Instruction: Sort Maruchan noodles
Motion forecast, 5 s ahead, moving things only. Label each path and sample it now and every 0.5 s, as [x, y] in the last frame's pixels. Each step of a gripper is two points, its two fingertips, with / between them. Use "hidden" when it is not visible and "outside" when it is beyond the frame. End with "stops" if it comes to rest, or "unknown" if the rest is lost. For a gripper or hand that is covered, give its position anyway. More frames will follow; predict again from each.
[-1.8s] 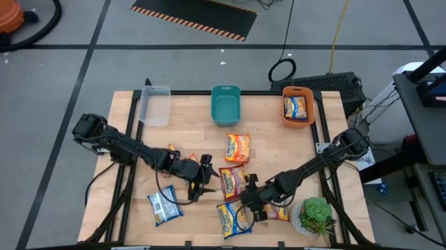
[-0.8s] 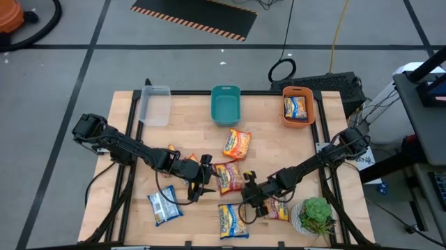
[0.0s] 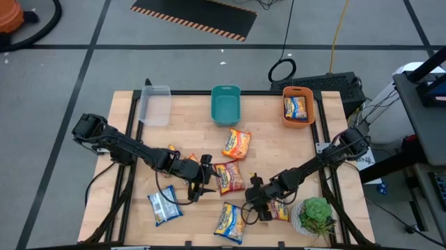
blue and yellow Maruchan noodle packet: [231, 223] [231, 226] [231, 226] [232, 226] [232, 224] [232, 222] [233, 216] [237, 197] [240, 184] [241, 182] [242, 178]
robot's left gripper: [220, 178]/[216, 191] [220, 178]/[215, 191] [220, 178]/[215, 191] [218, 178]/[213, 191] [218, 178]/[214, 191] [218, 178]/[214, 191] [217, 180]/[212, 193] [221, 173]/[218, 187] [223, 168]/[220, 183] [227, 163]/[223, 177] [229, 154]/[224, 167]
robot's right gripper: [251, 209]/[249, 202] [252, 217]/[252, 211] [252, 219]/[253, 212] [254, 225]/[253, 218] [248, 226]/[248, 220] [246, 221]/[246, 221] [243, 203]/[243, 203] [243, 187]/[243, 187] [243, 180]/[243, 180] [244, 175]/[244, 175] [245, 172]/[245, 172]

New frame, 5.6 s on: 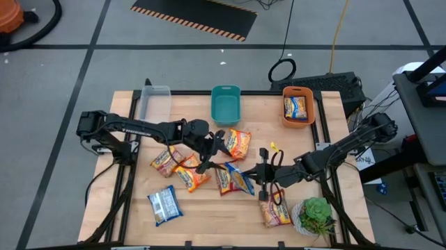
blue and yellow Maruchan noodle packet: [240, 178] [240, 179] [239, 179] [238, 178] [239, 178] [240, 178] [242, 177] [243, 177] [240, 175] [238, 170] [243, 167]
robot's left gripper: [232, 158]/[225, 170] [234, 165]/[225, 177] [235, 170]/[226, 181] [232, 174]/[229, 178] [232, 173]/[229, 177] [233, 171]/[229, 176] [234, 166]/[228, 177] [236, 165]/[231, 174] [235, 161]/[233, 165] [235, 156]/[233, 160] [232, 147]/[231, 151]
robot's right gripper: [242, 174]/[242, 174] [241, 174]/[241, 174] [241, 173]/[241, 173] [241, 173]/[241, 173] [241, 173]/[241, 173] [241, 170]/[241, 170] [240, 166]/[240, 166] [239, 164]/[239, 164] [239, 163]/[239, 163] [242, 163]/[246, 154] [254, 161]/[262, 154]

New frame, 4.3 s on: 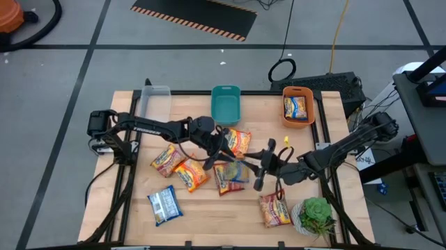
blue and yellow Maruchan noodle packet: [236, 171] [241, 168] [246, 165] [249, 163] [249, 163] [249, 163] [249, 163] [249, 163] [248, 162] [249, 147] [262, 122]
robot's left gripper: [235, 157]/[233, 161] [234, 152]/[233, 156] [230, 145]/[229, 149] [230, 146]/[229, 150] [229, 147]/[228, 150] [228, 147]/[228, 151] [230, 149]/[229, 152] [230, 148]/[229, 152] [229, 148]/[229, 152] [229, 149]/[228, 153] [223, 151]/[222, 155]
robot's right gripper: [242, 160]/[244, 155] [246, 166]/[252, 157] [257, 154]/[266, 149] [255, 154]/[262, 150] [255, 149]/[260, 145] [258, 150]/[264, 147] [252, 155]/[256, 151] [252, 155]/[255, 153] [251, 152]/[251, 152] [252, 141]/[252, 141] [268, 115]/[268, 115]

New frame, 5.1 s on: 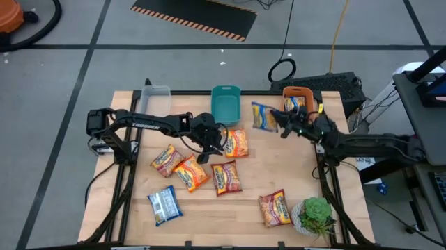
blue and yellow Maruchan noodle packet: [265, 117] [276, 97] [281, 97] [285, 96] [288, 97] [290, 100] [292, 103] [293, 105] [296, 103] stops
robot's right gripper: [271, 110]/[271, 110] [281, 87]/[281, 87] [289, 84]/[289, 84] [286, 83]/[286, 83] [292, 85]/[292, 85] [293, 88]/[293, 88] [294, 91]/[294, 91] [292, 89]/[298, 89] [289, 90]/[295, 88] [265, 124]/[268, 119] [258, 135]/[262, 128]

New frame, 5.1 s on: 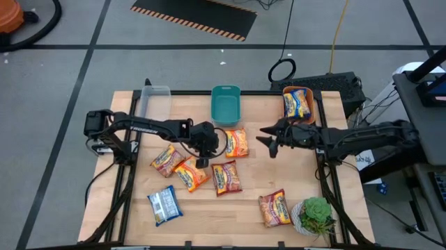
robot's left gripper: [216, 153]/[215, 157] [208, 172]/[207, 176] [181, 186]/[180, 191] [160, 197]/[159, 201] [154, 203]/[152, 208] [155, 213]/[153, 217] [153, 224]/[149, 230] [146, 197]/[143, 210] [148, 192]/[146, 205] [154, 191]/[152, 204] [156, 192]/[155, 204]
robot's right gripper: [256, 137]/[260, 130] [253, 144]/[256, 136] [244, 149]/[248, 142] [220, 157]/[224, 149] [215, 173]/[219, 163] [220, 188]/[223, 177] [224, 191]/[227, 180] stops

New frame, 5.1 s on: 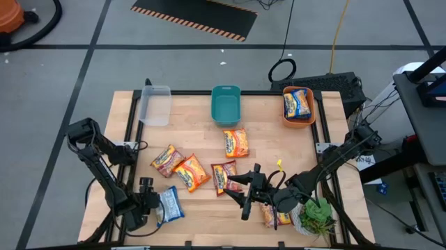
blue noodle packet with white label: [167, 206] [174, 205] [182, 204] [192, 201] [197, 189] [201, 180] [206, 180] [211, 179] [214, 179] [214, 167] [215, 160]
robot's left gripper: [156, 194]/[155, 204] [160, 195]/[160, 196] [176, 190]/[176, 191] [188, 184]/[188, 185] [191, 173]/[191, 174] [196, 166]/[196, 166] [203, 167]/[203, 167] [207, 163]/[207, 163] [208, 163]/[208, 163] [204, 150]/[204, 150] [206, 145]/[206, 145]
robot's right gripper: [224, 188]/[228, 177] [223, 186]/[228, 174] [221, 178]/[226, 167] [224, 175]/[228, 163] [223, 169]/[228, 157] [241, 167]/[245, 156] [245, 166]/[248, 156] [243, 168]/[247, 157] [236, 170]/[240, 156] [230, 171]/[233, 155] [226, 169]/[230, 153]

